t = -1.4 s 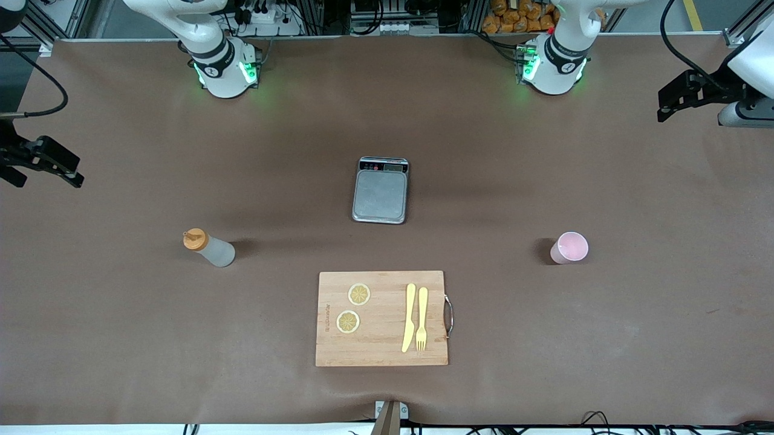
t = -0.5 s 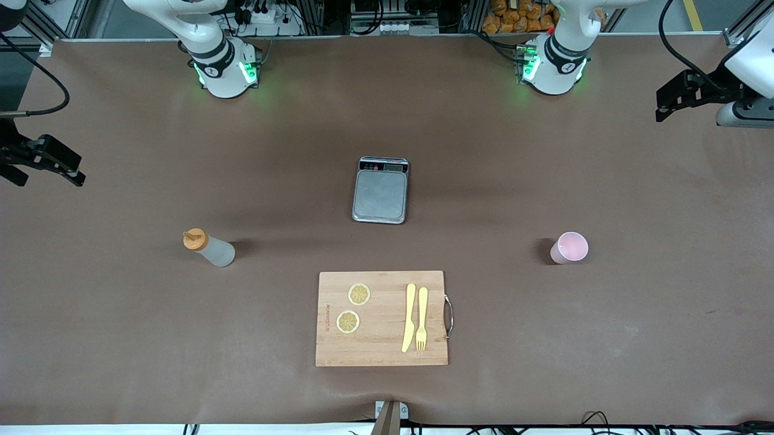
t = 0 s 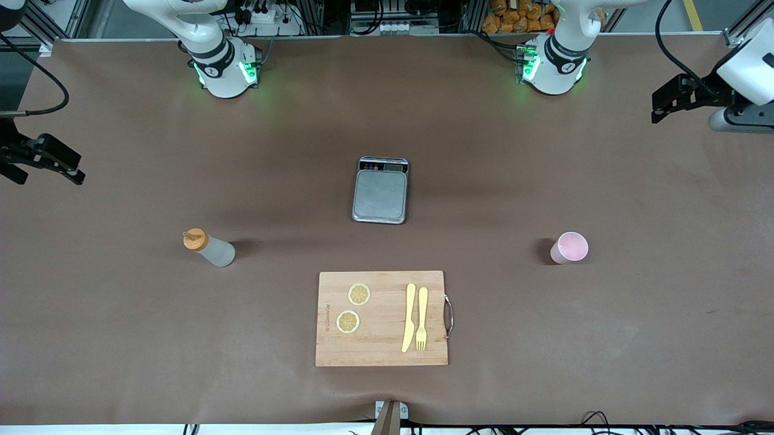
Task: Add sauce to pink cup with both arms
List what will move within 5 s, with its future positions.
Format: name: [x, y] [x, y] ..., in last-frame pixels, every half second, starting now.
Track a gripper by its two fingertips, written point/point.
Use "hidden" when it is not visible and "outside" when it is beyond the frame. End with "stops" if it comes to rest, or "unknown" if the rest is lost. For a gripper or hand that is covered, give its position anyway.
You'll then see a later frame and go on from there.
pink cup: [570, 248] [570, 248] [570, 248] [570, 248] [570, 248] [570, 248] [570, 248] [570, 248] [577, 249] [585, 240] [561, 216]
robot's left gripper: [655, 120]/[709, 122] [645, 142]/[695, 144] [639, 178]/[683, 178] [625, 204]/[667, 204] [606, 237]/[643, 237] [587, 248]/[621, 248] [576, 246]/[608, 246] [572, 244]/[588, 245] [582, 250]/[583, 250] [600, 244]/[602, 244] [580, 220]/[581, 220]
robot's right gripper: [27, 180]/[80, 180] [28, 181]/[81, 181] [27, 178]/[80, 179] [33, 179]/[83, 181] [24, 179]/[74, 182] [26, 177]/[76, 181] [31, 184]/[78, 191] [38, 192]/[72, 205] [38, 192]/[66, 211] [49, 187]/[61, 213] [81, 193]/[83, 225]

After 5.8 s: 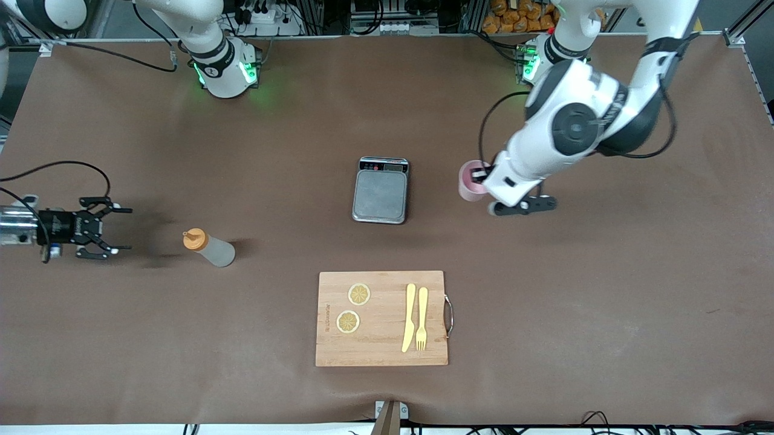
pink cup: [474, 180] [411, 182] [384, 190] [376, 195] stops
sauce bottle with orange cap: [209, 248] [209, 248] [209, 248] [209, 248] [209, 248] [209, 248] [210, 249] [212, 251] [214, 253] [225, 250] [249, 243]
robot's left gripper: [484, 181]/[485, 181] [416, 181]/[418, 180] [395, 191]/[396, 191] [385, 192]/[386, 191] [375, 191]/[392, 185] [368, 195]/[398, 185] [384, 194]/[416, 183] [432, 196]/[469, 187] [494, 209]/[534, 202] [548, 195]/[593, 194] [586, 175]/[634, 178]
robot's right gripper: [133, 213]/[132, 247] [164, 223]/[163, 256] [179, 230]/[177, 262] [200, 237]/[200, 268] [205, 236]/[205, 267] [212, 234]/[214, 265] [217, 239]/[219, 258] [216, 244]/[217, 260] [217, 246]/[220, 262] [227, 240]/[231, 256] [248, 232]/[253, 248]

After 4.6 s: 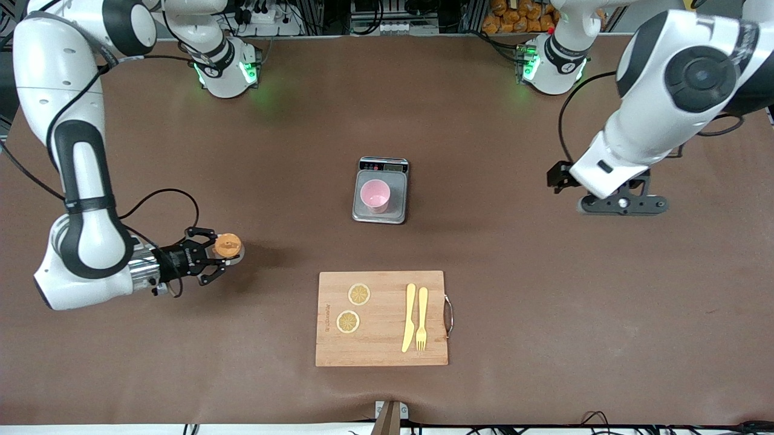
sauce bottle with orange cap: [229, 249] [256, 240] [286, 227] [314, 197] [313, 195] [312, 194] [311, 194] [310, 193] hidden [308, 187] [306, 189]
robot's left gripper: [559, 189]/[605, 189] [590, 172]/[638, 177] [611, 156]/[661, 163] [619, 136]/[669, 141] [625, 138]/[675, 140] [629, 139]/[681, 140] [628, 139]/[680, 140] [628, 141]/[681, 142] [629, 146]/[681, 147] stops
robot's right gripper: [233, 239]/[238, 254] [254, 229]/[259, 245] [280, 217]/[285, 233] [300, 189]/[306, 205] [298, 187]/[302, 202] [290, 182]/[292, 197] [294, 179]/[294, 195] [292, 183]/[289, 198] [300, 180]/[297, 195] stops

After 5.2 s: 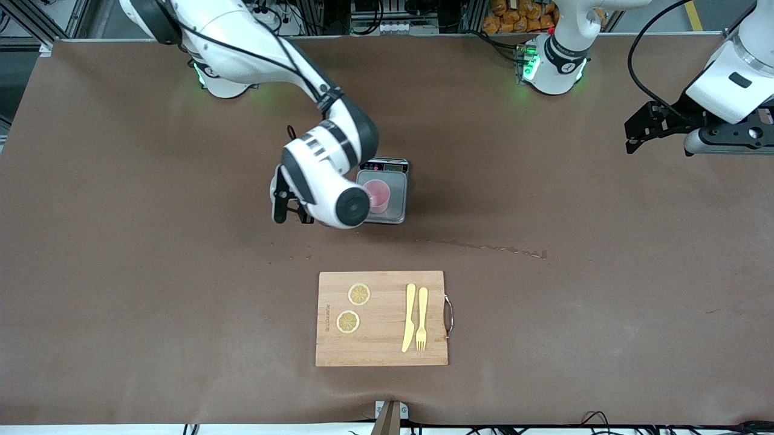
sauce bottle with orange cap: [304, 191] [282, 205] [225, 222] [179, 227] [175, 233] [176, 237] stops
robot's left gripper: [630, 150]/[683, 152] [632, 149]/[685, 150] [629, 142]/[682, 144] [629, 142]/[682, 143] [619, 140]/[671, 143] stops
robot's right gripper: [299, 182]/[297, 197] [267, 194]/[270, 210] [228, 212]/[234, 228] [185, 217]/[191, 232] [183, 225]/[187, 239] [183, 229]/[187, 241] [176, 226]/[181, 251] [145, 223]/[151, 253] [91, 209]/[100, 239] [90, 195]/[106, 222] [101, 173]/[131, 195]

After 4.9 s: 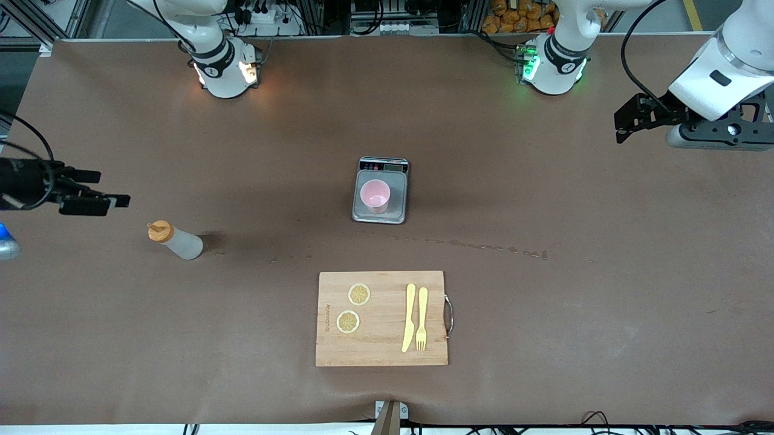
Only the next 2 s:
robot's right gripper: [102, 178]/[128, 200] [45, 170]/[89, 179] [22, 170]/[71, 173] [37, 171]/[85, 174] [38, 181]/[87, 183]

